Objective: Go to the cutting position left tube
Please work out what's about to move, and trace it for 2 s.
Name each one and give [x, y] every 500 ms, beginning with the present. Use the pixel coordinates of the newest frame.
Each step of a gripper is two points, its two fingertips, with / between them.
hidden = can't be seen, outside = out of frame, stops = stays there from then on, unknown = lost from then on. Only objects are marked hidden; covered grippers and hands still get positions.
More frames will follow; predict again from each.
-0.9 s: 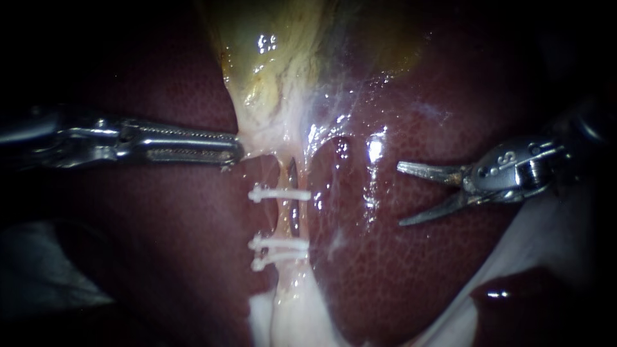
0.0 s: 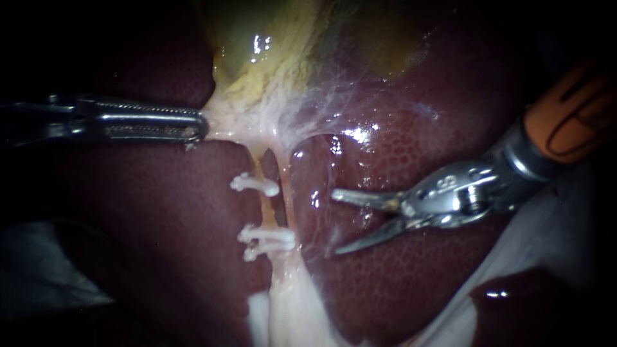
right gripper: [333, 195]/[335, 253] [286, 205]/[285, 253] [276, 203]/[272, 248] [258, 202]/[254, 244] [218, 202]/[219, 245]

